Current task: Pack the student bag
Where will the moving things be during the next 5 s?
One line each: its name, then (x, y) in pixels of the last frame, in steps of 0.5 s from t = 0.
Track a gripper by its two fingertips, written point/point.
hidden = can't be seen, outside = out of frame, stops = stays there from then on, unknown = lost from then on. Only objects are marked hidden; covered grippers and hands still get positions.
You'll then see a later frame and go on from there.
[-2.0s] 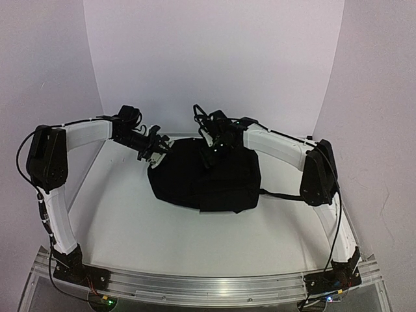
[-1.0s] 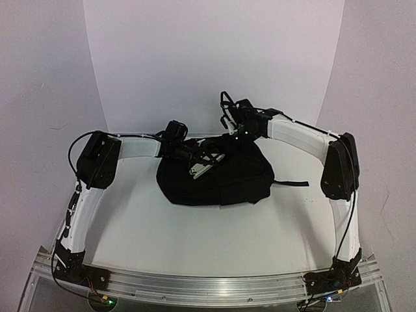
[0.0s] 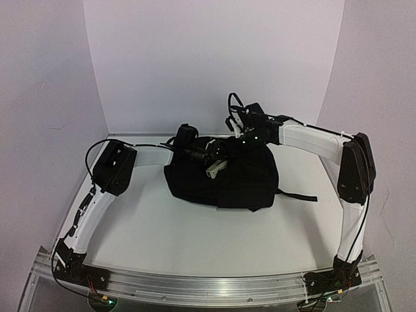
black backpack: (223, 173) (223, 174) (222, 175) (222, 175) (222, 175) (222, 175) (221, 175) (219, 177) (218, 177) (218, 177) (213, 177)
pale green stapler: (222, 166) (210, 172) (201, 178) (197, 181) (198, 179) (208, 168) (218, 166) (226, 163) (230, 163) (231, 163) hidden
left gripper: (228, 164)/(231, 161) (217, 169)/(221, 166) (208, 175)/(212, 171) (201, 180)/(206, 176) (198, 179)/(203, 176) (208, 168)/(213, 165) (218, 165)/(222, 161) (227, 161)/(230, 157) (230, 159)/(232, 155) stops
right gripper: (228, 152)/(230, 154) (229, 154)/(231, 156) (229, 155)/(232, 157) (229, 155)/(232, 157) (229, 155)/(232, 157) (229, 155)/(232, 157) (229, 151)/(232, 153) (227, 153)/(230, 155) (223, 154)/(226, 157) (262, 150)/(269, 157) (247, 168)/(262, 180)

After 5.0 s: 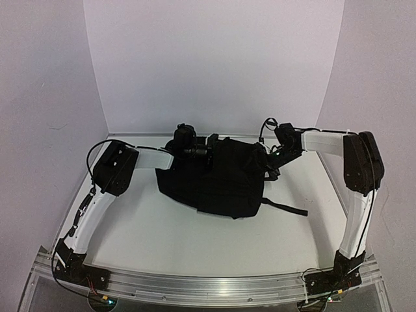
black backpack: (213, 177) (209, 177) (205, 179) stops
left gripper: (231, 159)/(234, 155) (227, 161)/(232, 155) (218, 163)/(226, 154) (211, 165)/(222, 154) (210, 166)/(219, 155) (205, 166)/(212, 157) (206, 170)/(215, 159) (208, 171)/(218, 160) (198, 163)/(208, 153) (184, 169)/(194, 159) (197, 170)/(204, 164)
right gripper: (248, 168)/(263, 180) (245, 170)/(259, 183) (245, 172)/(258, 183) (245, 173)/(258, 183) (246, 172)/(258, 182) (249, 175)/(258, 185) (254, 176)/(262, 184) (242, 157)/(253, 163) (220, 155)/(228, 157) (208, 172)/(214, 175) (214, 172)/(217, 174)

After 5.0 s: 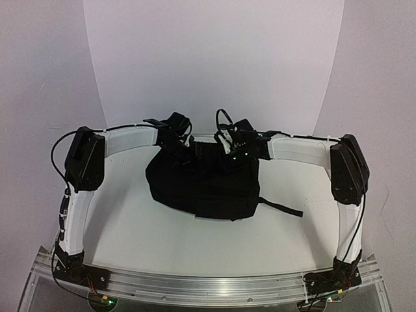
black backpack: (205, 181) (208, 181) (211, 181) (212, 181) (211, 182) (210, 182) (209, 183) (202, 189) (196, 196) stops
left gripper: (197, 170)/(204, 164) (207, 174)/(213, 170) (213, 178)/(218, 174) (197, 178)/(204, 174) (199, 164)/(208, 160) (201, 150)/(212, 146) (202, 136)/(217, 133) (202, 139)/(215, 137) (202, 147)/(213, 145) (203, 153)/(214, 151) (204, 159)/(215, 157)
right gripper: (214, 172)/(217, 174) (221, 170)/(224, 171) (228, 168)/(230, 170) (228, 168)/(231, 170) (230, 160)/(235, 165) (232, 153)/(240, 159) (234, 146)/(244, 154) (231, 164)/(240, 170) (229, 182)/(235, 185) (229, 173)/(234, 175) (229, 164)/(233, 166)

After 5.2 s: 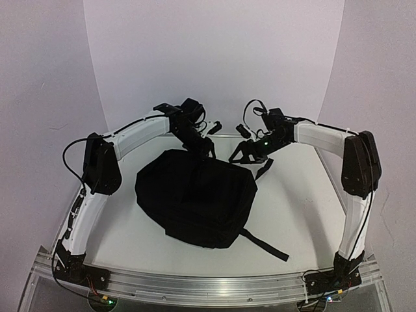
left gripper: (205, 161)/(215, 159) (206, 161)/(214, 160) (207, 162)/(212, 162) (204, 157)/(209, 157) (200, 159)/(207, 158) (192, 170)/(195, 169) (185, 182)/(188, 182) (190, 180)/(193, 179) (190, 183)/(193, 182) (189, 189)/(192, 187) (188, 194)/(190, 193)
right gripper: (229, 161)/(233, 162) (226, 160)/(229, 162) (224, 159)/(226, 161) (219, 160)/(221, 162) (216, 161)/(218, 163) (216, 161)/(219, 163) (216, 160)/(218, 162) (209, 148)/(212, 150) (207, 147)/(209, 149) (207, 152)/(210, 154) (207, 158)/(210, 160)

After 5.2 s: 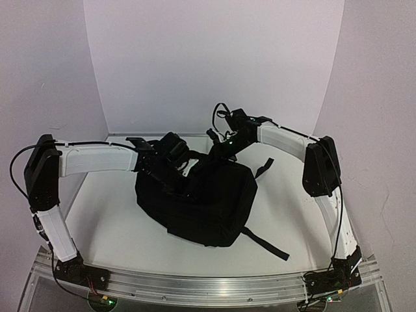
black backpack: (196, 196) (196, 196) (197, 196) (197, 196) (197, 196) (203, 188) (210, 182) (211, 184) (211, 185) (214, 181) (218, 162)
left gripper: (187, 196)/(190, 195) (180, 202)/(183, 200) (189, 191)/(201, 189) (174, 181)/(187, 176) (169, 184)/(181, 180) (159, 168)/(173, 163) (151, 160)/(165, 153) (153, 183)/(163, 176) (149, 206)/(158, 195) (162, 183)/(166, 178) (191, 135)/(193, 132)
right gripper: (207, 159)/(210, 161) (207, 158)/(209, 160) (211, 146)/(219, 150) (213, 146)/(223, 150) (220, 160)/(228, 163) (237, 160)/(245, 164) (250, 158)/(258, 163) (249, 161)/(257, 167) (249, 163)/(257, 169) (252, 165)/(260, 172) (255, 169)/(265, 173)

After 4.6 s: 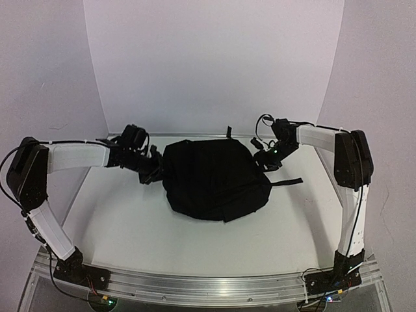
black backpack: (215, 179) (219, 158) (219, 143) (183, 155) (168, 167) (188, 176) (198, 184) (198, 185) (198, 185) (217, 171) (217, 171)
left gripper: (166, 176)/(168, 173) (197, 124)/(199, 122) (214, 89)/(215, 86) (154, 128)/(156, 125) (135, 180)/(138, 176) (173, 207)/(178, 204) (169, 198)/(182, 190) (146, 189)/(163, 172) (155, 205)/(166, 193) (166, 189)/(176, 180) (196, 217)/(203, 207)
right gripper: (252, 166)/(261, 172) (256, 169)/(266, 174) (258, 172)/(270, 175) (257, 171)/(269, 174) (253, 168)/(265, 170) (250, 165)/(262, 168) (247, 170)/(259, 173) (232, 175)/(243, 183) (232, 181)/(241, 187) (259, 173)/(270, 175) (255, 189)/(260, 193)

